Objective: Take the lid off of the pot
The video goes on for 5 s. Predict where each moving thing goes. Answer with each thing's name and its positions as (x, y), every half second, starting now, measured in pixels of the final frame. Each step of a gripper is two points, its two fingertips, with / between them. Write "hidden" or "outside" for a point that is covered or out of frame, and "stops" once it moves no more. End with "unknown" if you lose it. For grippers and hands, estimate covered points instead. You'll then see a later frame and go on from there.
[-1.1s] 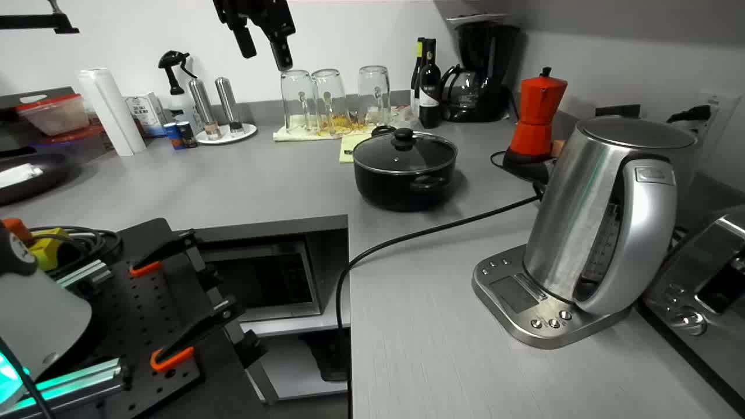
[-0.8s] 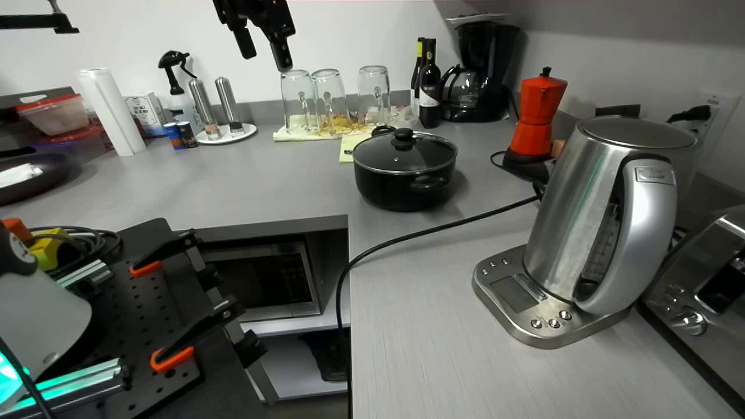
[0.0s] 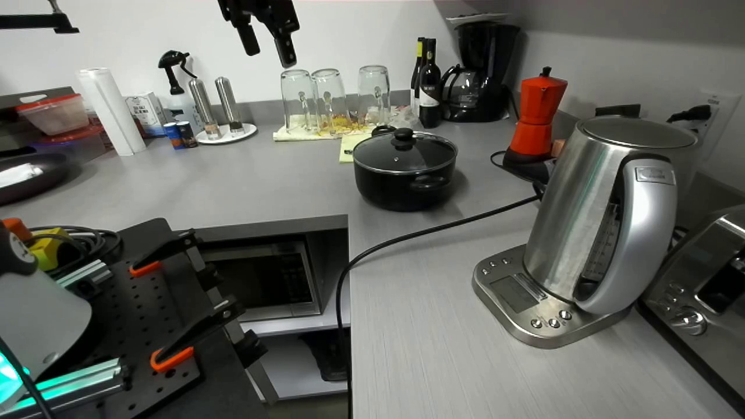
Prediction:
gripper: (291, 67)/(258, 57) (328, 52)/(294, 44) (376, 36)/(344, 30) (404, 38)/(375, 34) (410, 71)/(383, 66) (414, 99)/(388, 93) (418, 118)/(392, 110) (421, 133)/(396, 124) (419, 140)/(395, 132) (414, 143)/(397, 136) (411, 142)/(399, 137)

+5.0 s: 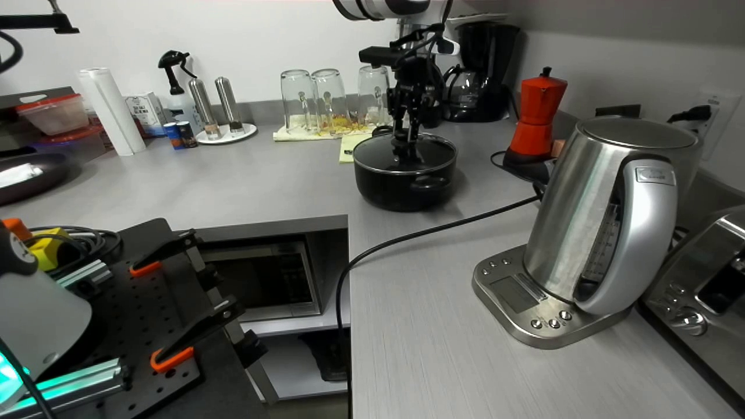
glass pot lid with black knob: (405, 151) (402, 138) (391, 107) (370, 106) (336, 117) (303, 132) (295, 151) (299, 162) (305, 171) (305, 177) (305, 180)
gripper: (411, 142)/(399, 137) (408, 129)/(395, 125) (397, 93)/(382, 91) (377, 92)/(362, 91) (343, 103)/(328, 104) (309, 118)/(294, 119) (302, 139)/(287, 140) (306, 152)/(291, 152) (312, 158)/(297, 158) (312, 165)/(296, 165) (314, 164)/(292, 164)

